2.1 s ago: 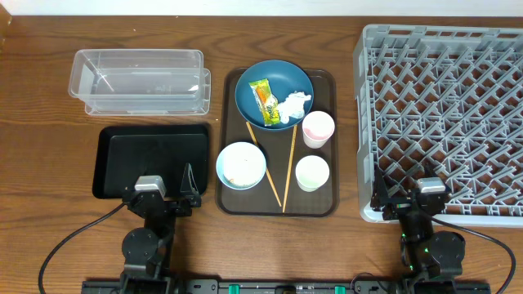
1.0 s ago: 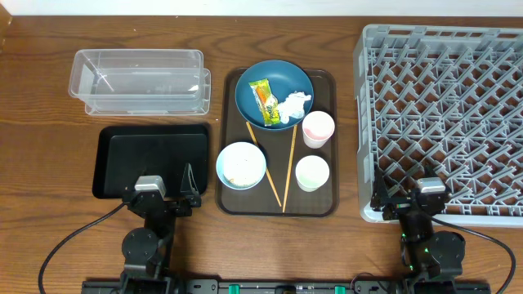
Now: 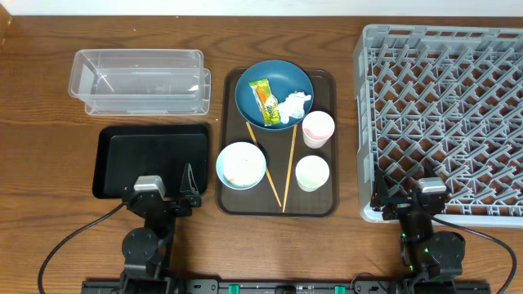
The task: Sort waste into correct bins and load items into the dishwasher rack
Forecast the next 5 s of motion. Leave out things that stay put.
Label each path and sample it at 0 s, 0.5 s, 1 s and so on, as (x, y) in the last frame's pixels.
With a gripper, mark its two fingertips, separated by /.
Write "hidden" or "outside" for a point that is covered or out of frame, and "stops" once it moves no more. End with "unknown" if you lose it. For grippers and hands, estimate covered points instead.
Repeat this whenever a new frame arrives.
crumpled white napkin: (293, 106) (293, 106) (293, 106) (293, 106) (293, 106) (293, 106) (293, 105) (293, 105) (280, 87) (260, 59) (196, 58)
robot's left gripper: (148, 168)/(188, 166) (163, 169)/(201, 170) (166, 160)/(204, 158) (166, 184)/(205, 180) (171, 128)/(210, 123) (230, 79)/(266, 88) (269, 97)/(300, 109) (272, 105)/(296, 113) (287, 111)/(288, 112) (259, 73)/(260, 73) (179, 64)/(183, 64)
robot's right gripper: (378, 168)/(423, 165) (384, 166)/(431, 164) (388, 147)/(437, 144) (383, 149)/(429, 144) stops

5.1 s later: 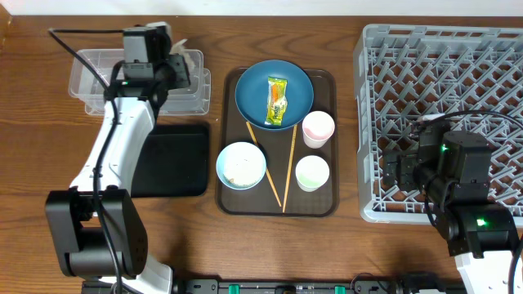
crumpled white napkin: (181, 59) hidden (181, 87) (181, 87) (181, 87) (181, 87) (181, 87) (181, 87) (182, 87) hidden hidden
yellow-green snack wrapper: (276, 101) (276, 101) (276, 101) (276, 101) (277, 105) (266, 86) (218, 71) (165, 66) (159, 82) hidden hidden
robot's left gripper: (167, 65)/(181, 63) (196, 67)/(221, 67) (242, 96)/(264, 99) (259, 101)/(280, 106) (268, 105)/(270, 106) (265, 95)/(265, 95) (190, 60)/(191, 60) (153, 68)/(159, 67) (148, 75)/(172, 71) (184, 129)/(217, 127) (232, 140)/(266, 143)

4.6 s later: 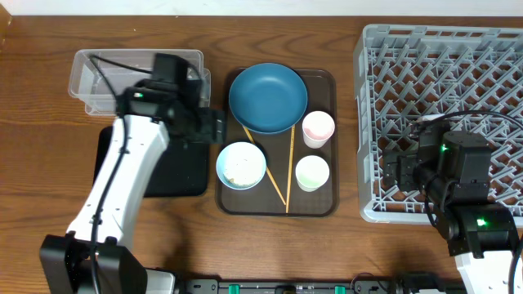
light blue bowl: (241, 166) (241, 166) (241, 166) (241, 166) (243, 166) (243, 165) (242, 165) (240, 164) (218, 152) (188, 154) (168, 145)
white rice: (242, 170) (242, 170) (242, 170) (242, 170) (243, 170) (244, 169) (243, 169) (241, 169) (218, 157) (187, 159) (164, 163)
robot's left gripper: (195, 134)/(228, 133) (237, 144)/(271, 147) (253, 161)/(282, 164) (263, 168)/(272, 169) (267, 169)/(273, 170) (267, 171)/(273, 172) (267, 171)/(267, 171) (263, 173)/(264, 174) (244, 151)/(244, 151) (203, 147)/(204, 147) (170, 133)/(170, 133)

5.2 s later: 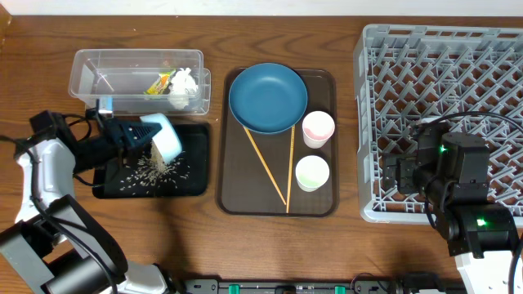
light blue bowl: (163, 137) (166, 136) (160, 135) (154, 134) (151, 134) (173, 138) (220, 154) (242, 165) stops
robot's left gripper: (159, 127)/(159, 126) (159, 125)/(159, 124) (149, 127)/(149, 127) (145, 124)/(145, 123) (143, 123)/(143, 123) (169, 126)/(170, 125) (244, 154)/(245, 154) (266, 172)/(268, 173) (260, 161)/(279, 167) (284, 155)/(304, 165) (297, 177)/(299, 178)

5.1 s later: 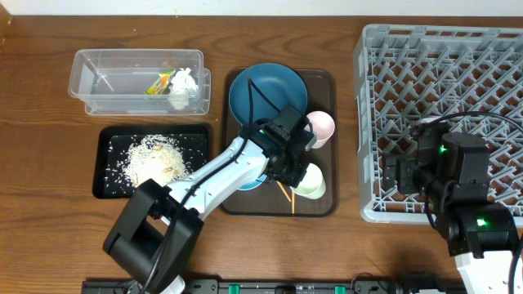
pale green cup: (308, 180) (302, 145) (295, 110) (304, 111) (317, 121) (317, 124) (317, 126) (317, 126) (316, 125) (322, 121) (370, 106)
robot's left gripper: (298, 176)/(299, 177) (272, 138)/(273, 138) (280, 106)/(281, 106) (299, 119)/(299, 119) (306, 125)/(306, 125) (307, 129)/(307, 129) (307, 130)/(307, 130) (307, 131)/(307, 130) (306, 131)/(307, 129) (274, 135)/(282, 129) (213, 140)/(227, 136)
robot's right gripper: (383, 155)/(430, 150) (384, 148)/(431, 144) (334, 141)/(364, 122) (315, 145)/(331, 113) (314, 145)/(323, 108) (315, 153)/(319, 115) (316, 150)/(319, 114) (316, 147)/(319, 114) (316, 145)/(319, 116) (317, 136)/(326, 117) (368, 108)/(387, 104)

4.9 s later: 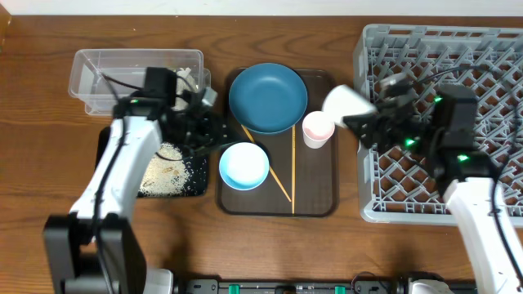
pale green cup: (347, 107) (462, 100) hidden hidden hidden (521, 171) (520, 173) stops
robot's left gripper: (224, 142)/(237, 137) (194, 135)/(210, 132) (192, 135)/(209, 132) (192, 136)/(209, 133) (192, 136)/(209, 134) (192, 136)/(209, 134) (192, 136)/(209, 134) (192, 136)/(209, 134) (192, 136)/(209, 133) (233, 100)/(254, 103) (298, 111)/(318, 120)
robot's right gripper: (350, 116)/(366, 109) (461, 99)/(489, 106) outside outside outside outside outside outside (518, 125)/outside (449, 99)/(485, 116) (426, 101)/(464, 113)

